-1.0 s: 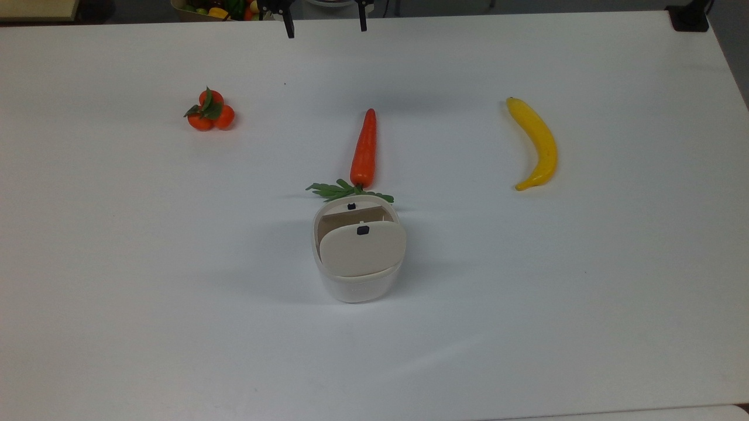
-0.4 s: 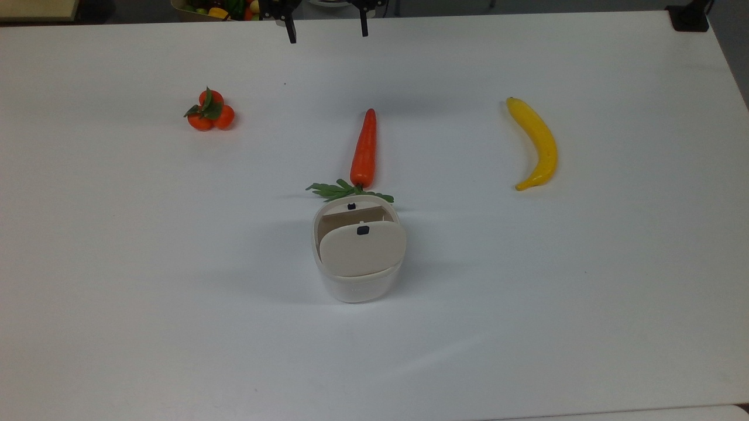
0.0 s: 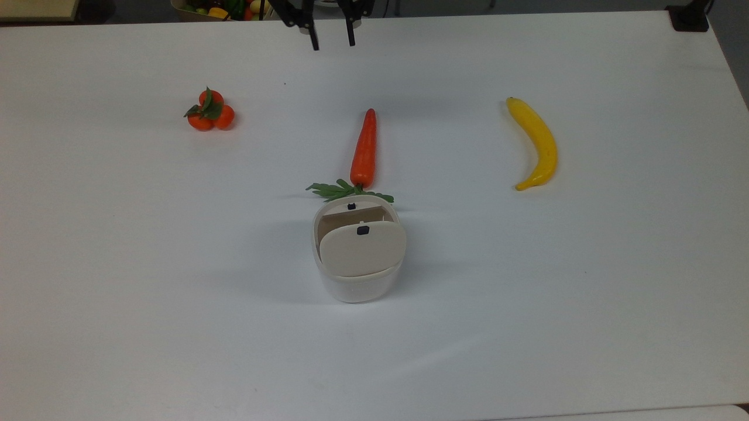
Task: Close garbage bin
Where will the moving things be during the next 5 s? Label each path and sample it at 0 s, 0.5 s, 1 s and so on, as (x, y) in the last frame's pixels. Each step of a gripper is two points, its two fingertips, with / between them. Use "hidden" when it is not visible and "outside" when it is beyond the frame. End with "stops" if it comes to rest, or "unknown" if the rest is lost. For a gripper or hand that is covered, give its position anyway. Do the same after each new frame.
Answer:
gripper: (316, 47)/(352, 43) (342, 51)/(343, 50) (350, 88)/(350, 87) (340, 131)/(340, 131) (358, 197)/(358, 197) (357, 240)/(357, 240) (359, 245)/(359, 245) (360, 236)/(360, 236) (352, 205)/(352, 205) stops

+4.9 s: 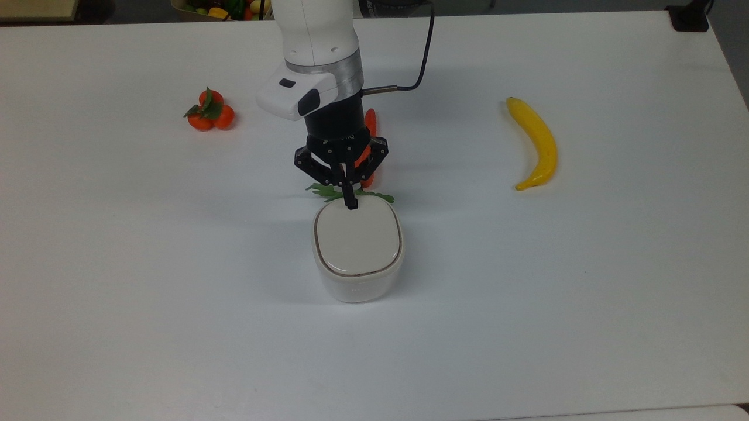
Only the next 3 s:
gripper: (352, 203)/(352, 203) (352, 207)/(352, 207) (353, 214)/(354, 214) (351, 215)/(351, 215) (330, 172)/(339, 171) (271, 37)/(331, 25) outside

